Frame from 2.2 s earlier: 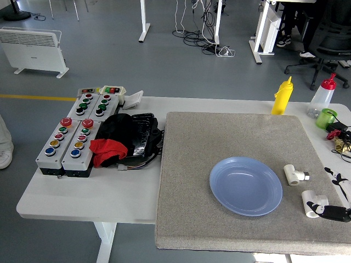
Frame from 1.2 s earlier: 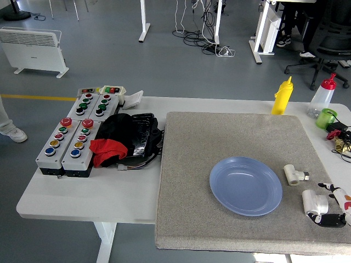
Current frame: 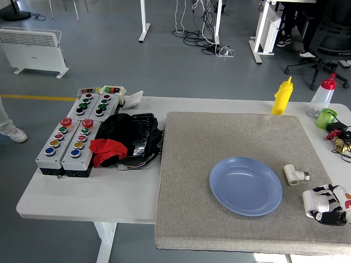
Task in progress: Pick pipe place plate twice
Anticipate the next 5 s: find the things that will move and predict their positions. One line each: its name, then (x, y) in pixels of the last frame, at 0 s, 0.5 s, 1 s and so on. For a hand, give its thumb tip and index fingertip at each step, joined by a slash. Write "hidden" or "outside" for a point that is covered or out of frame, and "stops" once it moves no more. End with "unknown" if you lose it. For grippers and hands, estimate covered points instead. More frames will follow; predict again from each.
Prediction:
large white T-shaped pipe fitting: (315, 203) (295, 183) (272, 167) (261, 176) (251, 175) stops
white T-shaped pipe fitting with protruding metal thread: (295, 175) hidden hidden (295, 175) (295, 175) (295, 175) (295, 175) (295, 175) (295, 176) (296, 173) (288, 164)
right robot hand: (311, 212)/(313, 190) (293, 193)/(292, 170) (272, 177)/(268, 153) (267, 182)/(258, 158) (278, 175)/(269, 149) (295, 178)/(288, 151) (291, 187)/(286, 157) (292, 187)/(286, 159) (291, 187)/(284, 166) (292, 184)/(285, 163) (285, 176)/(277, 154)

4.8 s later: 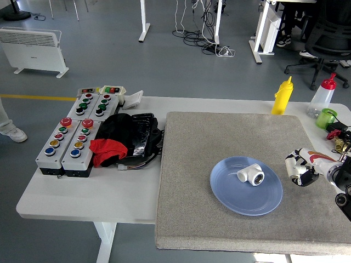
white T-shaped pipe fitting with protruding metal thread: (297, 168) (275, 159) (249, 177) (245, 195) (246, 202) stops
right robot hand: (293, 180)/(286, 158) (272, 170)/(264, 148) (251, 187)/(237, 164) (253, 200)/(235, 174) (252, 184)/(236, 155) (259, 148)/(257, 116) (312, 144)/(313, 110) (343, 148)/(335, 121) (349, 151)/(340, 127) outside outside

